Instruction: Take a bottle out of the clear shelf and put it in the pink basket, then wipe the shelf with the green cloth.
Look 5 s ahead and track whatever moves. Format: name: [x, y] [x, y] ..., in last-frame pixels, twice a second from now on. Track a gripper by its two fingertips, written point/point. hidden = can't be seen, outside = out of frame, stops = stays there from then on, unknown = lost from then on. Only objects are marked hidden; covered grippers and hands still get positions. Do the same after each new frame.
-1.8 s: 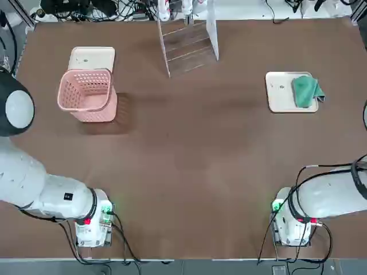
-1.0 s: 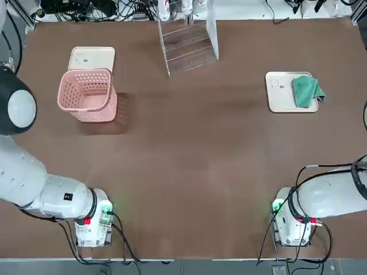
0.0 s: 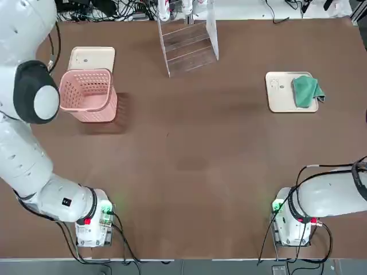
right gripper: [303, 13]/[325, 10] [310, 11]/[331, 6] [307, 27]/[309, 30] [314, 41]/[315, 44] [316, 52]/[317, 54] [318, 62]/[320, 65] [319, 68]/[320, 70] [317, 73]/[318, 74] [315, 76]/[316, 78] stops

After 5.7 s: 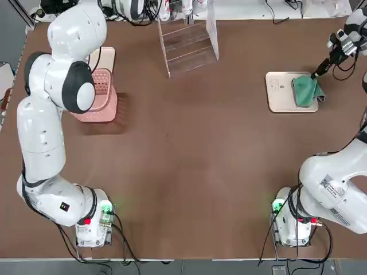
white bottle with pink cap: [163, 6] [163, 6] [163, 6] [159, 4] [142, 2] [113, 14] [86, 40] [73, 67] [71, 76] [72, 78] [75, 82]
green cloth: [307, 91] [307, 91] [307, 91] [307, 91] [306, 92] [305, 95] [307, 91] [309, 80] [297, 66] [274, 48] [246, 35]
left gripper: outside outside outside outside outside outside outside [62, 45]/[66, 42] [56, 55]/[61, 51] [58, 59]/[63, 54] [62, 66]/[67, 61]
right gripper: [311, 77]/[313, 78] [311, 78]/[313, 80] [310, 80]/[312, 81] [309, 80]/[311, 81] [308, 81]/[310, 83] [309, 83]/[311, 85] [313, 78]/[315, 80] [315, 67]/[317, 69] [302, 52]/[304, 54] [277, 33]/[279, 35] [248, 20]/[251, 21]

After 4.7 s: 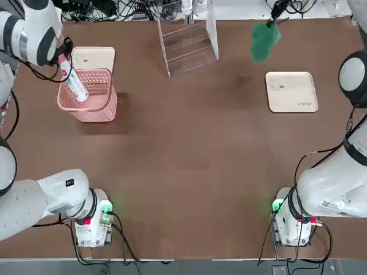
white bottle with pink cap: [73, 78] [76, 84] [79, 90] [81, 92] stops
green cloth: [264, 41] [235, 33] [213, 31] [199, 27] [196, 29] [193, 28] [192, 26] [190, 24] [188, 24] stops
left gripper: [59, 60]/[64, 56] [64, 70]/[69, 65] [68, 78]/[74, 74] [69, 82]/[75, 78] [70, 84]/[76, 79] [70, 87]/[75, 81] [69, 88]/[78, 79] [66, 84]/[77, 73] [61, 72]/[72, 61] [55, 55]/[65, 44] [49, 35]/[58, 23]
right gripper: [267, 25]/[270, 27] [237, 18]/[239, 20] [213, 20]/[215, 21] [201, 16]/[203, 18] [198, 18]/[201, 20] [196, 18]/[198, 20] [195, 15]/[197, 17] [193, 14]/[196, 16] [191, 15]/[193, 16] stops

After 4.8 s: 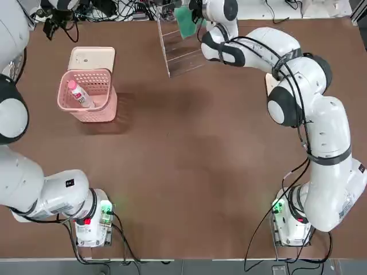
green cloth: [186, 22] [185, 26] [186, 30] [186, 30] [186, 30] [184, 31] [182, 32] stops
left gripper: [50, 40]/[60, 28] [47, 28]/[56, 16] outside outside outside outside outside outside outside outside outside
right gripper: [189, 10]/[192, 11] [188, 19]/[190, 21] [189, 22]/[191, 23] [189, 22]/[191, 23] [189, 22]/[192, 23] [187, 22]/[189, 24] [185, 23]/[187, 25] [182, 23]/[185, 25] stops

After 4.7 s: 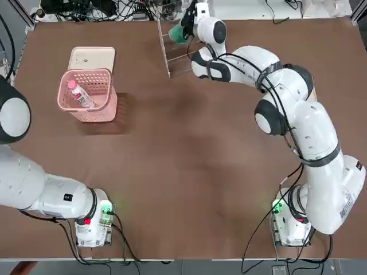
green cloth: [179, 33] [180, 33] [181, 32] [187, 31] [188, 34] [188, 39] [188, 46] [188, 53] stops
right gripper: [181, 25]/[183, 27] [183, 24]/[185, 25] [184, 22]/[186, 24] [189, 21]/[192, 23] [191, 27]/[193, 28] [191, 33]/[194, 34] [190, 40]/[193, 42] [189, 47]/[192, 48] [190, 44]/[192, 46] stops

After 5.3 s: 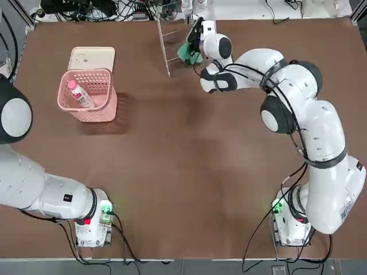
green cloth: [189, 54] [181, 54] [183, 53] [194, 50] [197, 49] [189, 55] [182, 56] [189, 52] [198, 42] [199, 42] [213, 51]
right gripper: [189, 45]/[191, 46] [180, 45]/[182, 46] [183, 43]/[185, 45] [194, 40]/[196, 42] [197, 40]/[199, 41] [188, 47]/[190, 48] [182, 45]/[184, 47] [190, 40]/[192, 42] [198, 32]/[201, 33] [199, 33]/[201, 35] [211, 38]/[214, 40]

